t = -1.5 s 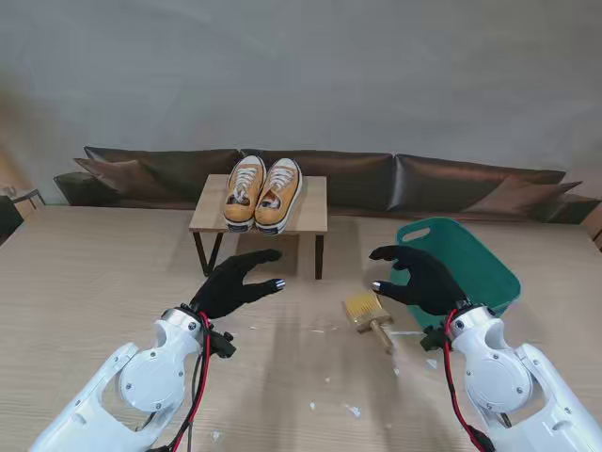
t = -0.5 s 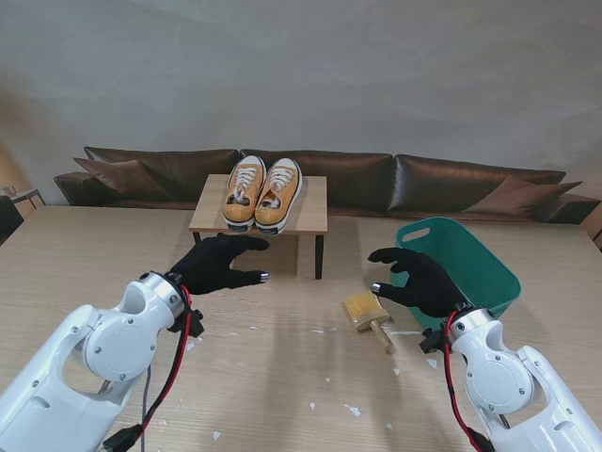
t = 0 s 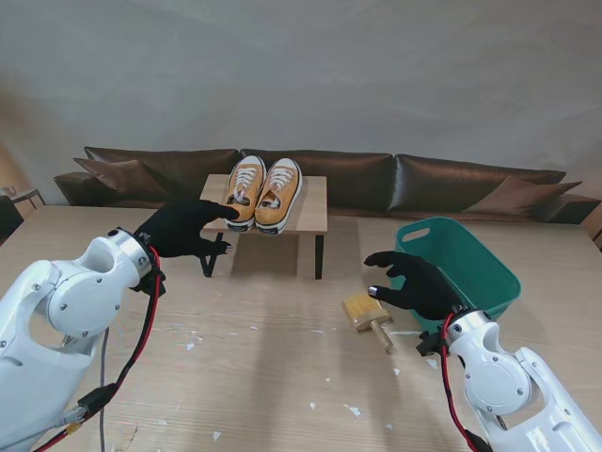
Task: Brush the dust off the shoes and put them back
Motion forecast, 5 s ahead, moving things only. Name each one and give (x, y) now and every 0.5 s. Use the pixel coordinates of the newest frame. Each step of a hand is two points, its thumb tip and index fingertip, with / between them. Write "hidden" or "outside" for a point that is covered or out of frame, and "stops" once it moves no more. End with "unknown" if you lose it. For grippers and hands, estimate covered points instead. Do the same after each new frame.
orange canvas sneaker: (245, 193) (245, 193) (245, 193) (245, 193) (245, 193) (245, 194) (244, 194) (242, 196) (236, 199) (225, 217) (222, 241)
left: (231, 249)/(238, 215) (226, 243)/(238, 206) (221, 237)/(238, 197) (226, 230)/(243, 202) (239, 227)/(245, 203) (235, 235)/(245, 204) (235, 237)/(243, 204) (231, 237)/(240, 204) (222, 238)/(233, 202) (211, 255)/(224, 216) (204, 281)/(221, 237)

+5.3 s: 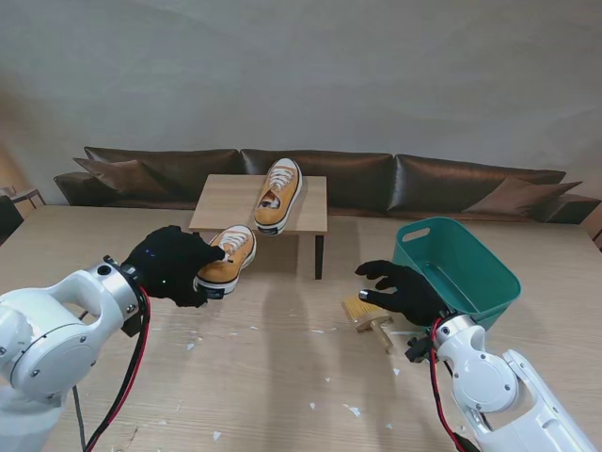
orange canvas sneaker: (227, 261) (234, 282) (239, 295) (243, 308) (243, 325) (243, 332) stops
left: (205, 300)/(225, 255) (213, 318)/(234, 274) (222, 333)/(240, 291) (230, 347)/(245, 308) (225, 376)/(239, 349) (214, 386)/(232, 358) (220, 381)/(231, 346) (225, 374)/(229, 334) (227, 318)/(237, 275) (235, 255)/(252, 209) (248, 239)/(267, 198)

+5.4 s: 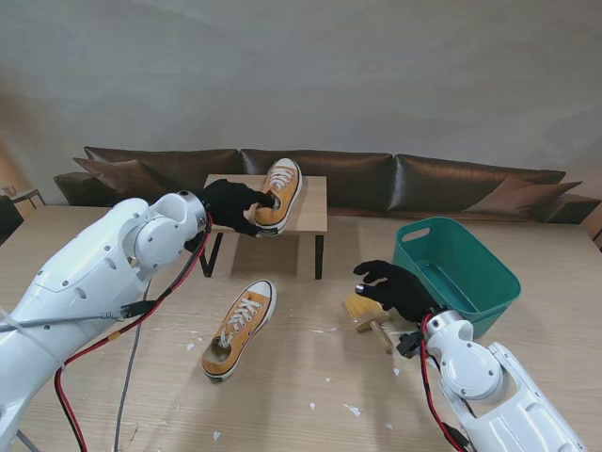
orange canvas sneaker: (278, 196) (279, 196) (280, 196) (281, 197) (279, 200) (275, 206) (277, 216) (292, 233) (301, 258) (302, 288) (294, 303)
left: (260, 234)/(274, 202) (271, 234)/(279, 206) (274, 236)/(280, 207) (270, 239)/(278, 206) (267, 237)/(274, 205) (267, 239)/(273, 207) (270, 250)/(276, 214) (286, 266)/(290, 227) (299, 291)/(302, 252) (300, 315)/(303, 277) (292, 327)/(296, 292)

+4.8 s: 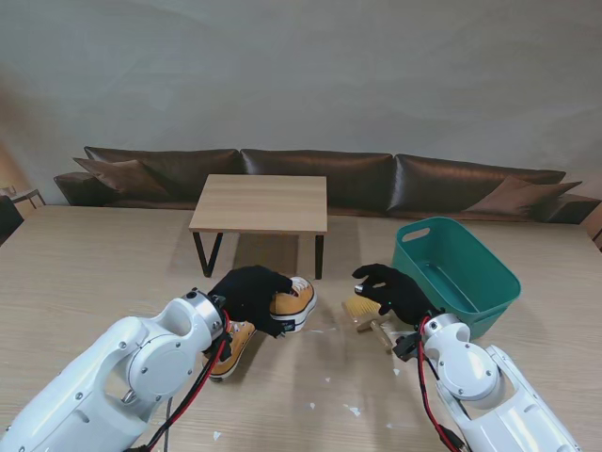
orange canvas sneaker: (293, 303) (296, 302) (294, 317) (292, 329) (289, 336) stops
left: (293, 327)/(295, 292) (290, 327)/(297, 293) (279, 354)/(291, 323) (271, 373)/(285, 346) (264, 377)/(277, 355) (263, 350)/(267, 332) (248, 315)/(250, 297) (237, 315)/(236, 295) (234, 317)/(231, 299) stops
right: (356, 289)/(353, 275) (356, 289)/(353, 275) (356, 289)/(353, 275) (355, 289)/(352, 276) (354, 291)/(352, 277) (353, 293)/(350, 280) (355, 299)/(357, 285) (355, 319)/(369, 301) (366, 334)/(383, 317) (373, 341)/(388, 326) (370, 345)/(386, 330)

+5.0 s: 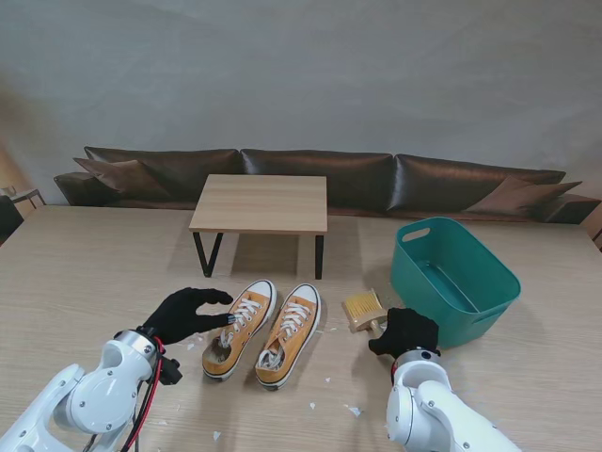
wooden brush with yellow bristles: (369, 317) (368, 317) (363, 318) (365, 315) (368, 315) (369, 322) (367, 326) (361, 331) (357, 328) (357, 320) (340, 308)
right: (370, 345)/(386, 330) (370, 346)/(382, 329) (369, 347)/(378, 327) (365, 343)/(375, 325) (364, 340)/(374, 322) (363, 346)/(377, 328) (362, 349)/(377, 330) (361, 352)/(372, 332) (358, 347)/(370, 330) (359, 338)/(372, 324) (341, 327)/(355, 314)

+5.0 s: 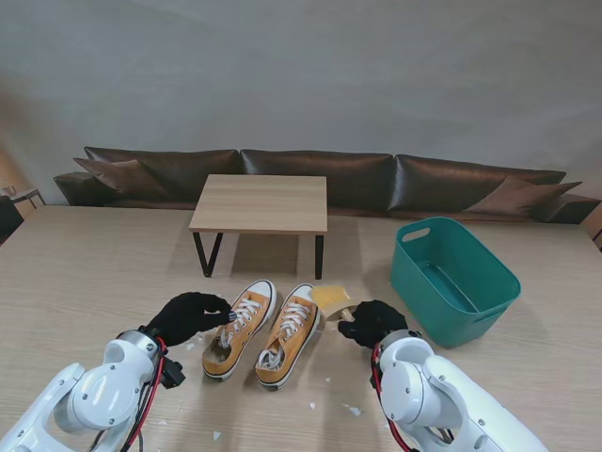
wooden brush with yellow bristles: (339, 307) (305, 301) (303, 310) (318, 321) (326, 309) (309, 297) (309, 314) (320, 320) (321, 319) (285, 309) (267, 306)
right: (340, 327)/(354, 314) (309, 320)/(321, 305) (308, 327)/(318, 311) (327, 339)/(336, 321) (335, 327)/(345, 310) (314, 313)/(325, 296) (314, 330)/(324, 312) (328, 337)/(338, 318) (328, 333)/(339, 314) (292, 326)/(303, 307) (272, 323)/(282, 305)

